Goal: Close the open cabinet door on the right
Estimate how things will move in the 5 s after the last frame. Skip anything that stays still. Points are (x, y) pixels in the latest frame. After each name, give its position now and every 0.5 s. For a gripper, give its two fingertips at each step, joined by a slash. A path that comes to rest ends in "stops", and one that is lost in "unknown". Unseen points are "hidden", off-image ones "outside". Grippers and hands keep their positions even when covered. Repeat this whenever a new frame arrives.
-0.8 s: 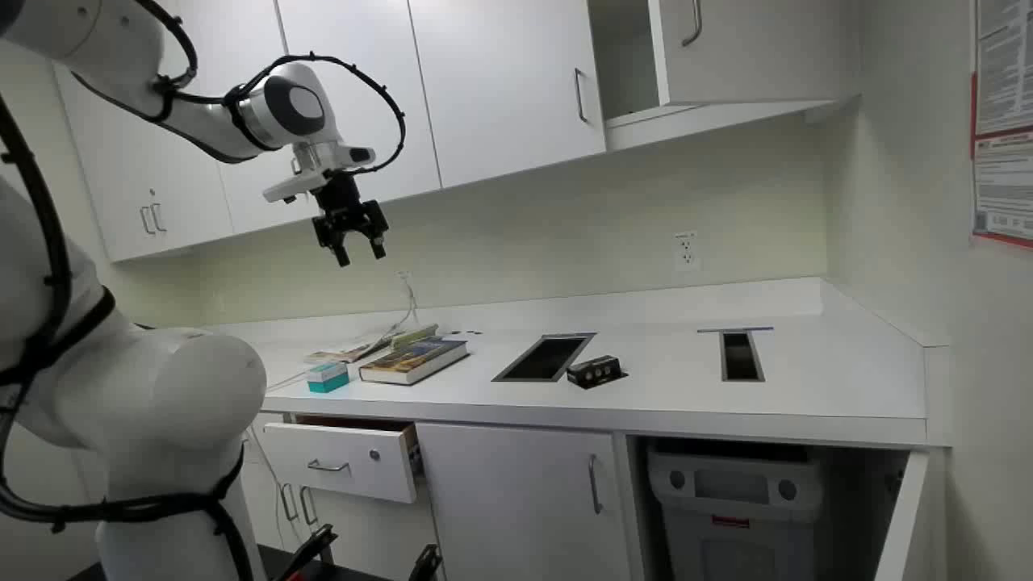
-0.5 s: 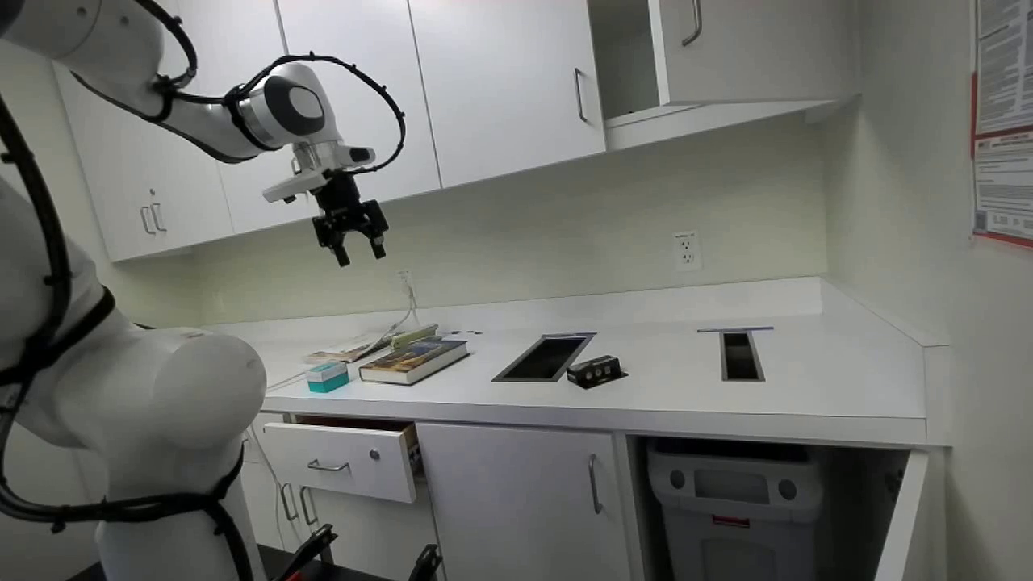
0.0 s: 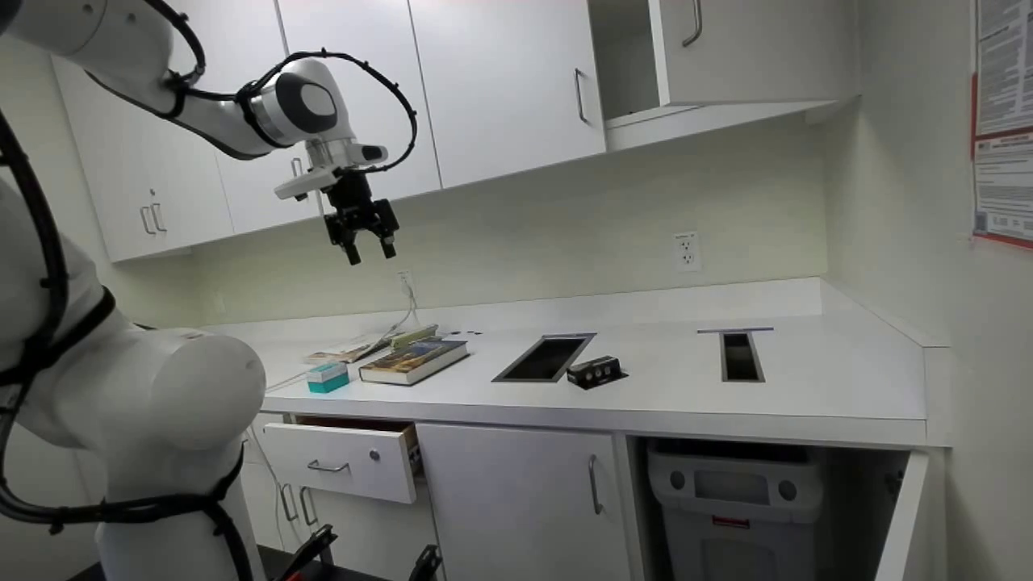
gripper: (391, 257)/(358, 263) (433, 280)/(404, 281) (479, 302)/(461, 304) (487, 303)/(471, 305) (547, 320)/(544, 318) (656, 372)/(663, 356) (704, 403)/(724, 379) (723, 414)/(746, 388) (831, 496)/(849, 457) (930, 576)/(936, 534) outside/(949, 575)

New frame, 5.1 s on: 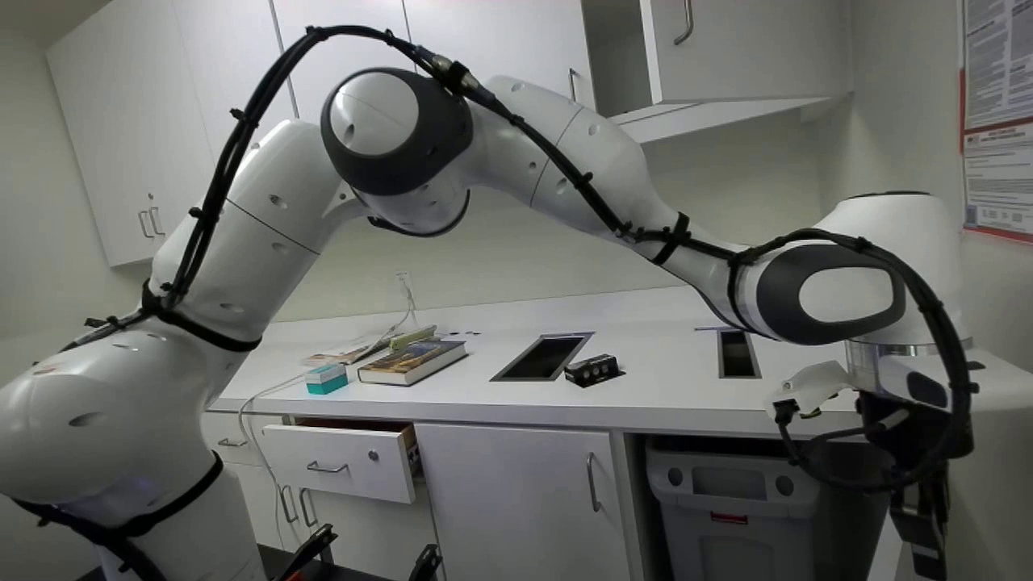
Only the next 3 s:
white cabinet door with metal handle: (902, 546) (898, 552) (862, 573) (814, 568) (773, 562) stops
gripper: outside/(941, 577) outside (872, 567)/(873, 566) (802, 519)/(802, 519) (755, 476)/(755, 476) (764, 459)/(764, 458) (758, 429)/(758, 428)

